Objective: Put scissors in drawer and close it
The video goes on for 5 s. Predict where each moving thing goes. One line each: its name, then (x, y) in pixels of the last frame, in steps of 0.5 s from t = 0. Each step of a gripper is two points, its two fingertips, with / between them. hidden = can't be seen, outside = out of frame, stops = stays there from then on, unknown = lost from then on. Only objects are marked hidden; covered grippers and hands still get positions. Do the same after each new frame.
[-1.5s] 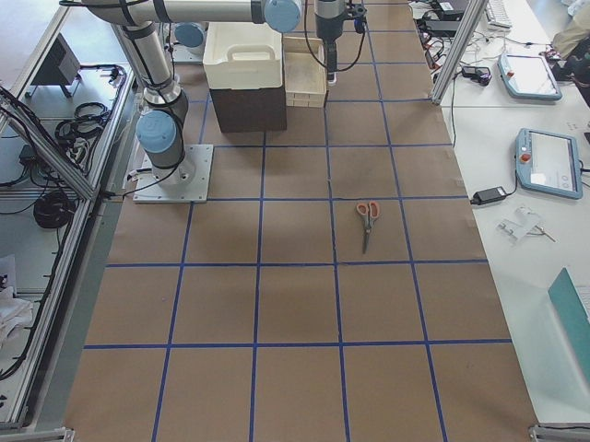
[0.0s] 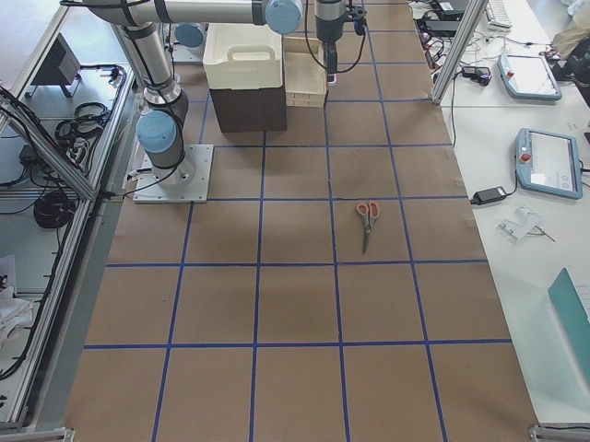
orange-handled scissors: (368, 223) (368, 223) (368, 223) (368, 223) (368, 223) (368, 223) (368, 223) (368, 223) (369, 222) (369, 221) (364, 200)
left gripper: (332, 76)/(331, 71) (330, 100)/(332, 94) (329, 123)/(332, 118) (332, 150)/(338, 146) (349, 188)/(358, 188) (360, 216)/(372, 218) (363, 222)/(376, 223) (363, 223)/(376, 224) (365, 222)/(374, 223) (366, 221)/(372, 222) (361, 201)/(366, 201)

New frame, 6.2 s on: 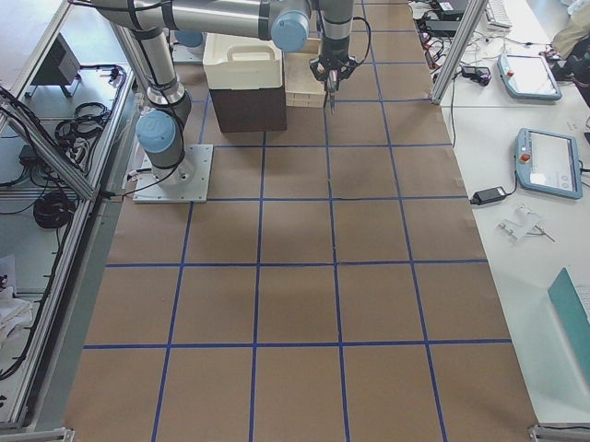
orange-handled scissors: (333, 87) (325, 75) (317, 63) (311, 55) (309, 57) (308, 60) (306, 63) (305, 67) (304, 71) stops
left gripper: (330, 89)/(335, 89) (322, 78)/(327, 78) (315, 66)/(319, 66) (308, 58)/(313, 58) (307, 60)/(312, 60) (306, 62)/(310, 62) (303, 62)/(311, 62) (299, 60)/(313, 61) (295, 58)/(316, 60) (299, 55)/(323, 57) (305, 52)/(330, 53)

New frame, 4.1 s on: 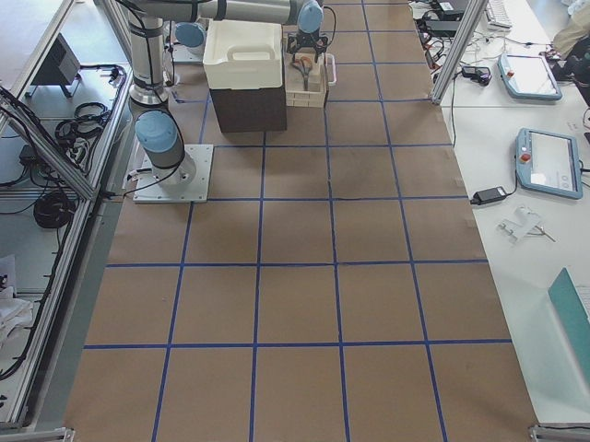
left gripper: (294, 58)/(316, 60) (300, 54)/(325, 56) (306, 52)/(329, 53) (311, 53)/(325, 51) (316, 54)/(321, 49) stops
right gripper: outside outside outside outside (346, 41)/(346, 37) (346, 51)/(346, 46) (346, 66)/(346, 61) (342, 71)/(342, 66) (339, 75)/(339, 71) stops

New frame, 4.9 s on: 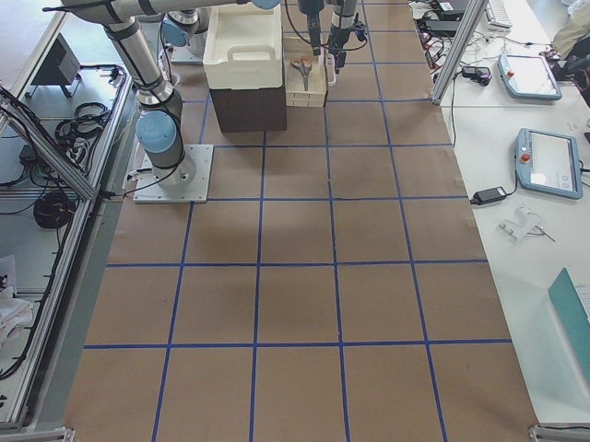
orange-handled scissors: (303, 72) (301, 72) (299, 72) (296, 72) (294, 72) (290, 71) (284, 71) hidden hidden hidden hidden
wooden drawer with white handle: (306, 72) (304, 72) (302, 72) (299, 72) (297, 72) (292, 71) (287, 71) (282, 71) (279, 71) stops
right gripper: (336, 74)/(336, 69) (334, 73)/(334, 68) (332, 72)/(332, 67) (329, 71)/(329, 66) (327, 69)/(327, 65) (322, 68)/(322, 63) (316, 66)/(316, 62) (312, 65)/(312, 60) (309, 64)/(309, 60) (306, 64)/(306, 60) (303, 64)/(303, 61)

